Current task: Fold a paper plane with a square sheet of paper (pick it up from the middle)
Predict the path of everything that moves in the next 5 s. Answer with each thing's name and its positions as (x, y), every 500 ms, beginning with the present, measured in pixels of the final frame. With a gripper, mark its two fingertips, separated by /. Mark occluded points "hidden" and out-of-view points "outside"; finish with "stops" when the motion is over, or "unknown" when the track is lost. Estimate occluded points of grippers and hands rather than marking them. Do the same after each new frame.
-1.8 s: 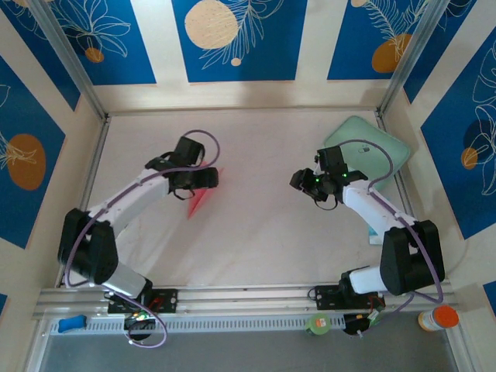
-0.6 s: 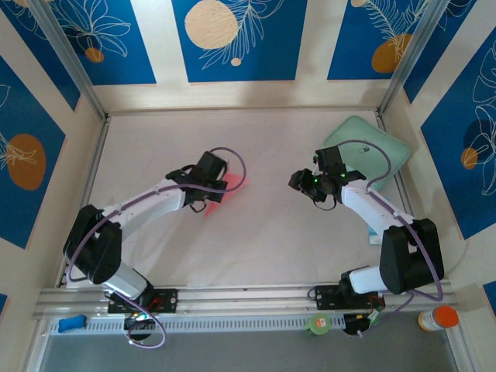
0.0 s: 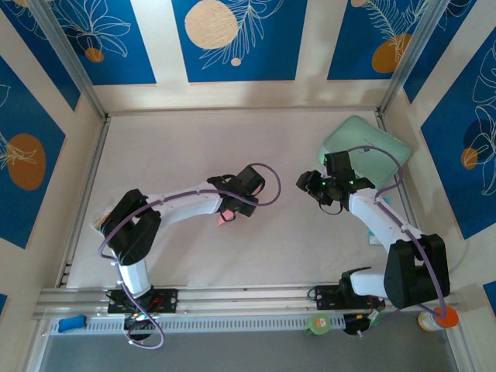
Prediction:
pink folded paper: (239, 202) (242, 200) (239, 201) (239, 201) (239, 201) (240, 201) (240, 201) (240, 201) (242, 200) (253, 196) (262, 193)
robot's left gripper: (240, 200)/(250, 205) (236, 199)/(243, 200) (233, 204)/(234, 204) (231, 206)/(232, 205) (231, 206)/(232, 205) (231, 206)/(233, 205) (231, 206)/(233, 205) (231, 206)/(233, 204) (230, 205)/(234, 202) (232, 193)/(246, 196) (248, 205)/(258, 218)
robot's right gripper: (302, 184)/(312, 192) (299, 184)/(309, 191) (285, 191)/(295, 198) (255, 202)/(264, 210) (248, 205)/(257, 211) (247, 204)/(253, 209) (247, 203)/(251, 207) (248, 202)/(251, 204) (251, 204)/(251, 204) (265, 196)/(265, 196) (272, 195)/(272, 195)

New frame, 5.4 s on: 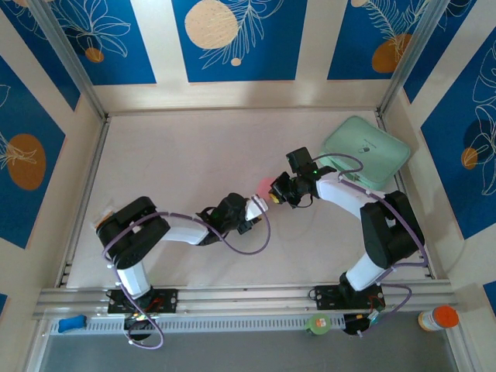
robot's left gripper: (253, 206)/(258, 214) (257, 207)/(257, 207) (254, 212)/(254, 212) (251, 210)/(252, 210) (251, 210)/(252, 210) (250, 210)/(251, 211) (250, 209)/(251, 210) (251, 209)/(252, 210) (243, 204)/(250, 212) (240, 211)/(247, 219) (244, 213)/(247, 217)
robot's right gripper: (273, 196)/(273, 196) (272, 195)/(275, 198) (282, 185)/(292, 196) (286, 195)/(296, 205) (271, 202)/(282, 208) (265, 196)/(276, 203) (262, 193)/(274, 204) (261, 196)/(271, 207) (266, 200)/(267, 201) stops

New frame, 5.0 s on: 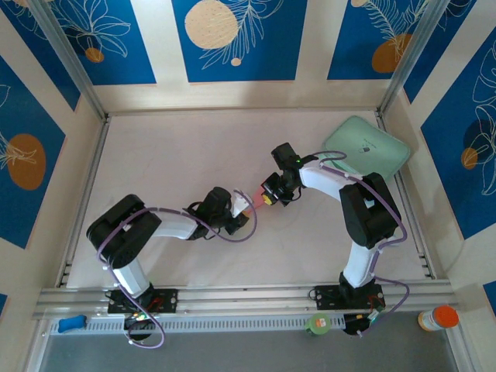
pink folded paper: (258, 199) (260, 202) (265, 199) (262, 199) (261, 198) (259, 198) (255, 197) (252, 196) stops
robot's left gripper: (244, 213)/(247, 217) (247, 215)/(247, 216) (249, 216)/(249, 217) (250, 219)/(250, 219) (250, 219)/(250, 219) (249, 218)/(253, 220) (247, 217)/(252, 218) (244, 214)/(250, 217) (241, 204)/(246, 204) (238, 206)/(241, 205) (237, 206)/(239, 206)
robot's right gripper: (266, 200)/(267, 200) (263, 197)/(271, 204) (273, 188)/(284, 200) (277, 198)/(288, 207) (269, 201)/(278, 206) (265, 203)/(277, 208) (263, 203)/(277, 209) (262, 203)/(275, 208) (259, 195)/(269, 200) (256, 195)/(265, 200) (253, 197)/(260, 201)

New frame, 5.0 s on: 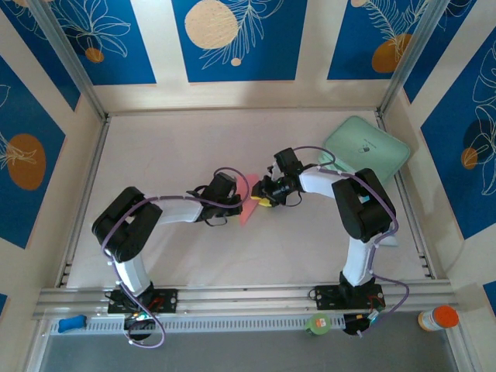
pink folded paper: (248, 196) (246, 194) (248, 193) (251, 193) (254, 193) (257, 194) (259, 193) (259, 191) (258, 192) stops
robot's left gripper: (237, 206)/(239, 206) (234, 205)/(237, 205) (238, 187)/(249, 192) (247, 196)/(255, 205) (250, 199)/(254, 203) (251, 203)/(253, 204) stops
robot's right gripper: (253, 197)/(260, 201) (253, 196)/(253, 196) (262, 185)/(262, 185) (264, 191)/(264, 191) (264, 192)/(264, 192) (261, 190)/(269, 198) (269, 186)/(279, 197) (272, 194)/(282, 202) (258, 192)/(263, 196) (250, 189)/(253, 192) (250, 189)/(253, 192)

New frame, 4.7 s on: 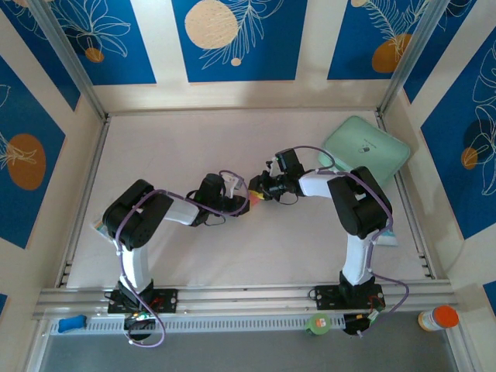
robot's left gripper: (250, 206)/(251, 206) (250, 206)/(251, 206) (250, 206)/(251, 206) (250, 206)/(251, 206) (250, 207)/(250, 207) (250, 207)/(250, 207) (249, 206)/(251, 207) (244, 210)/(248, 210) (235, 213)/(241, 213) (241, 202)/(245, 202) (247, 206)/(249, 206)

